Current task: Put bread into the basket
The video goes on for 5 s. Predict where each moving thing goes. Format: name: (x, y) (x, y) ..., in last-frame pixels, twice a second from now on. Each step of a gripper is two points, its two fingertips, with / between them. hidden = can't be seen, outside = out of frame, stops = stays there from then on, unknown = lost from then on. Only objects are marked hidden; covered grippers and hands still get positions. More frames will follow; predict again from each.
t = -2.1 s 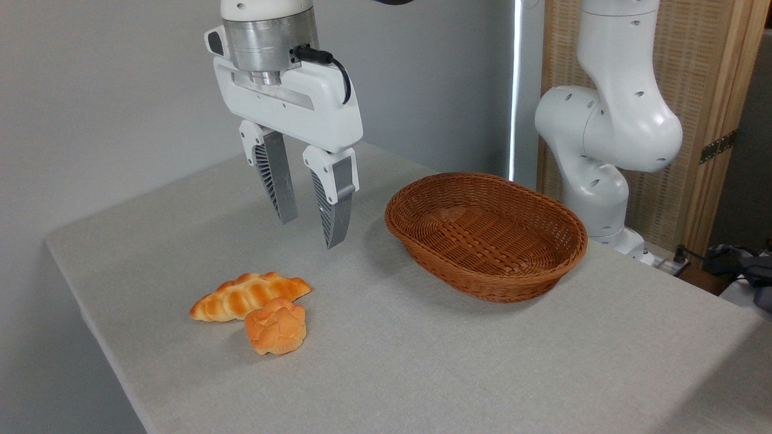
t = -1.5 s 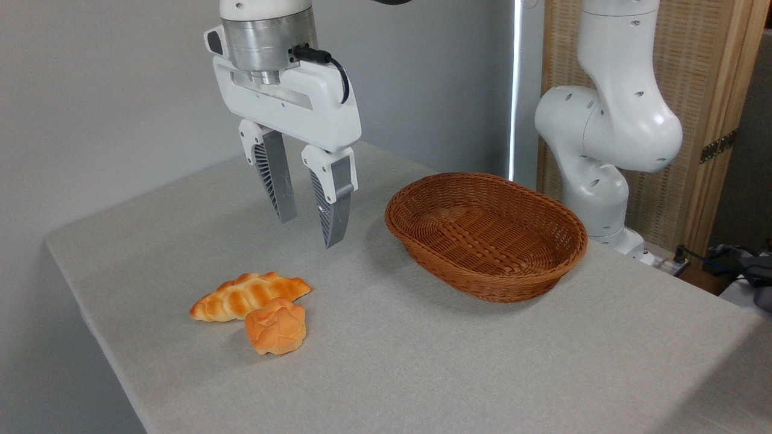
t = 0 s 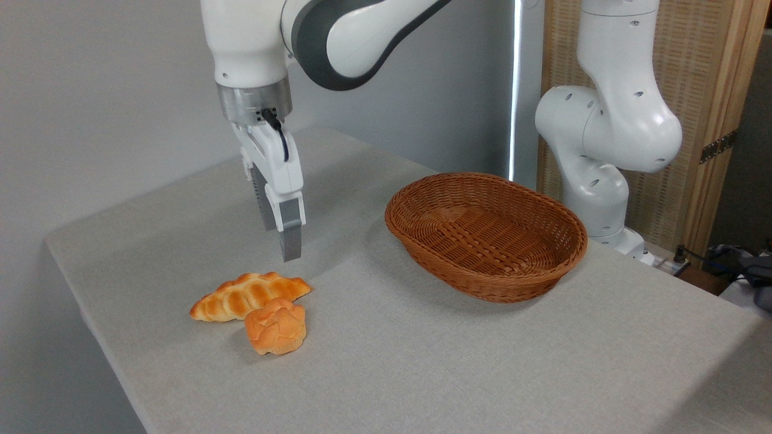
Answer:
round orange bread roll: (275, 327) (275, 327) (275, 327) (275, 327) (275, 327) (275, 327) (274, 327) (272, 322) (269, 310) (309, 250) (368, 181)
white gripper with grey fingers: (273, 229)/(292, 258) (271, 249)/(280, 278) (270, 269)/(268, 299) (275, 289)/(267, 320) (289, 306)/(281, 339) (290, 309)/(283, 341) (288, 312)/(282, 338) (285, 310)/(281, 330) (281, 299)/(278, 318) (318, 238)/(324, 255) (372, 172)/(383, 185)

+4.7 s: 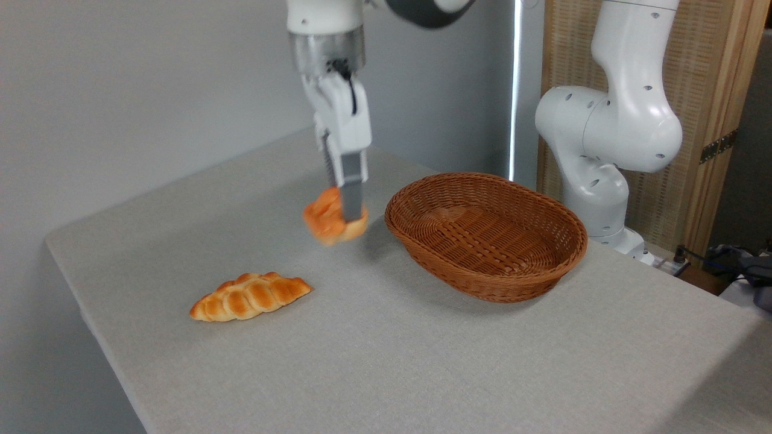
round orange bread roll: (335, 216) (390, 158) (431, 189) (438, 201) (452, 215) stops
white gripper with grey fingers: (341, 205)/(352, 221) (392, 149)/(403, 162) (433, 178)/(442, 190) (439, 188)/(448, 203) (437, 183)/(446, 207) (399, 169)/(415, 192) (335, 168)/(361, 192) (283, 173)/(318, 198) (278, 172)/(316, 197) (282, 175)/(319, 198) (291, 182)/(327, 203)

